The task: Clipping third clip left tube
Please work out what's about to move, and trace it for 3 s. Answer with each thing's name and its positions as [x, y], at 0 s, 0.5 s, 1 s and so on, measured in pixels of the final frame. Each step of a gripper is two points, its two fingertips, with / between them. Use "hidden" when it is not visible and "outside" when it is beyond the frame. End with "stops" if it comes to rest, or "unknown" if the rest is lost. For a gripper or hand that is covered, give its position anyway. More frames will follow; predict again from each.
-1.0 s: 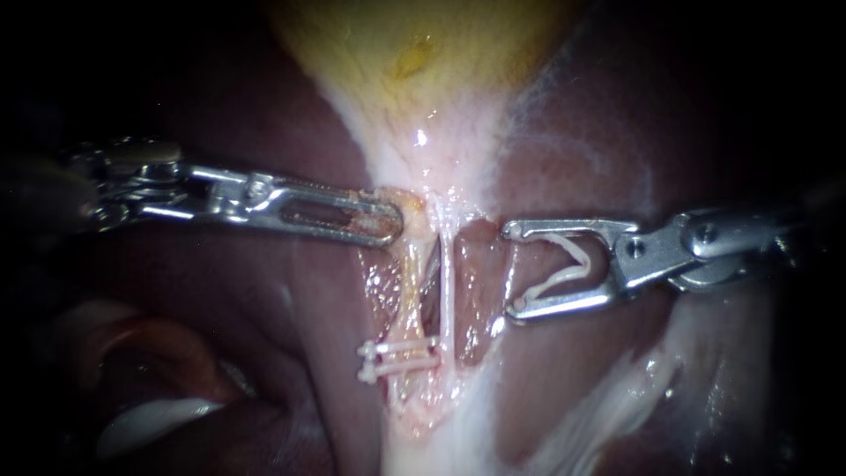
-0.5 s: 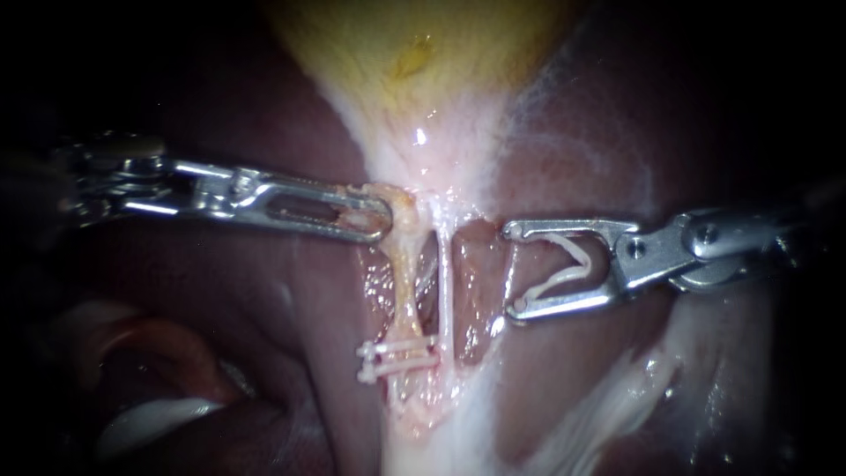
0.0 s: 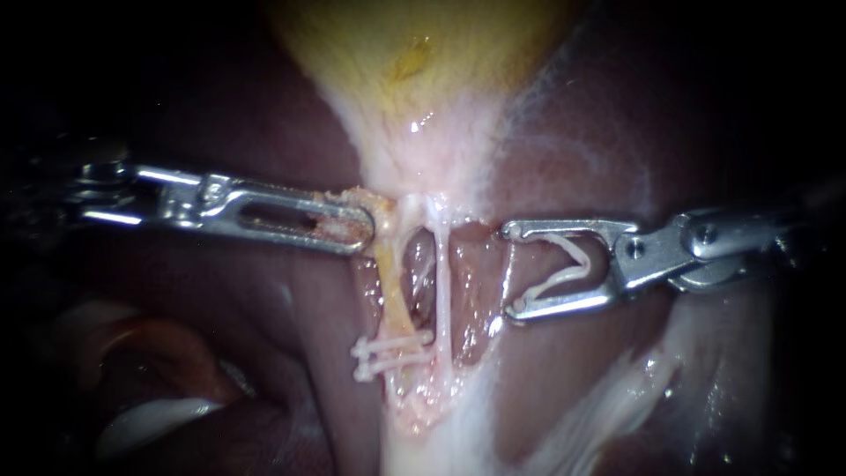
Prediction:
white surgical clip: [554, 270] [530, 278] [457, 297] [410, 308] [389, 310] [385, 291] [390, 285]
right gripper: [504, 230]/[508, 316] [480, 238]/[482, 323] [424, 259]/[411, 338] [372, 271]/[363, 350] [344, 280]/[344, 353] [338, 265]/[337, 327] [342, 274]/[342, 303]

